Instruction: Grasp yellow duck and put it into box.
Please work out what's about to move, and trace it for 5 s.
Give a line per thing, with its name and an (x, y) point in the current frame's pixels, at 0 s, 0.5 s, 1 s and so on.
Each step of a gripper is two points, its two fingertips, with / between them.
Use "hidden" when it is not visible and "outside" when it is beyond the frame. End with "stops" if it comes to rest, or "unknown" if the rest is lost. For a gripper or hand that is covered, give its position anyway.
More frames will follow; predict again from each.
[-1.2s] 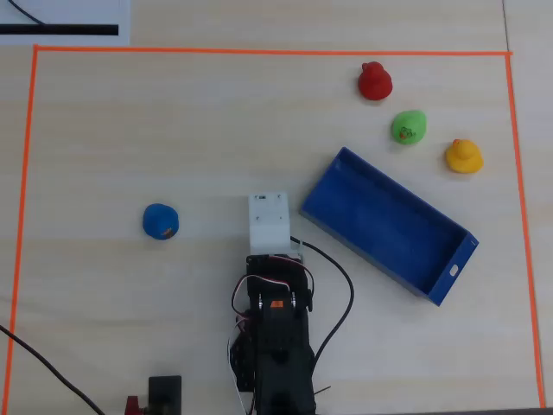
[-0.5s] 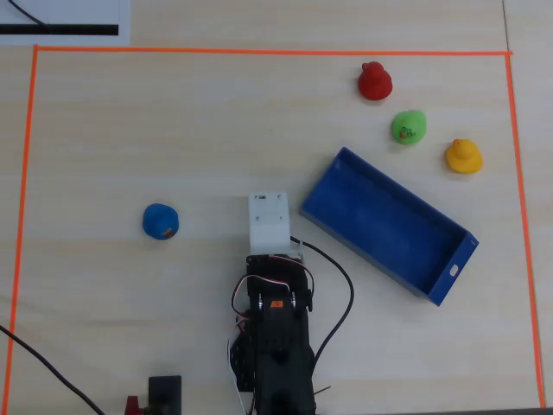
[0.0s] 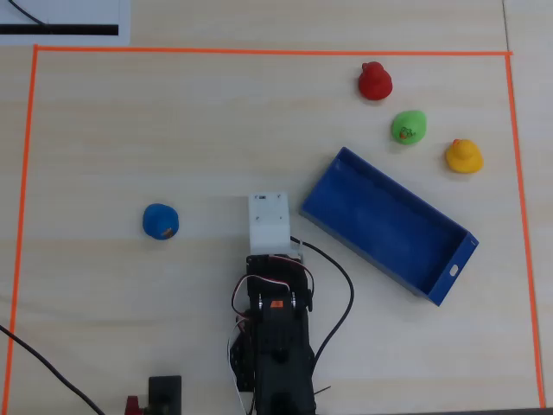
gripper: (273, 258)/(273, 258) (273, 258)/(273, 258) (273, 258)/(273, 258) (273, 258)/(273, 258) (276, 258)/(274, 258) (277, 243)/(277, 243) (325, 124)/(325, 124) (473, 114)/(465, 93) (478, 144)/(464, 114) (479, 158)/(466, 129) (477, 163)/(472, 154)

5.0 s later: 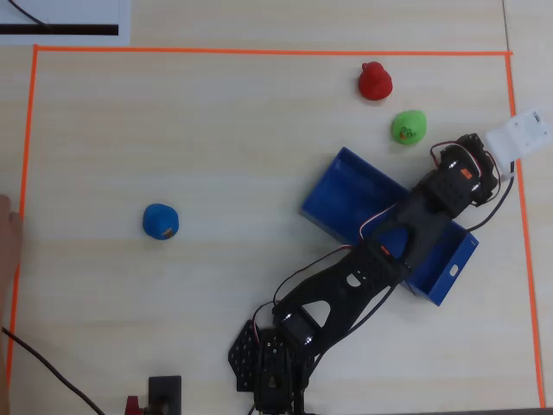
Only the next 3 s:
yellow rubber duck: hidden hidden hidden (397, 219) hidden (385, 200) (385, 200)
gripper: (477, 163)/(472, 154) (474, 168)/(472, 163) (433, 144)/(431, 139) (387, 248)/(385, 244) (406, 235)/(402, 223) (431, 211)/(422, 185) (289, 187)/(289, 187)

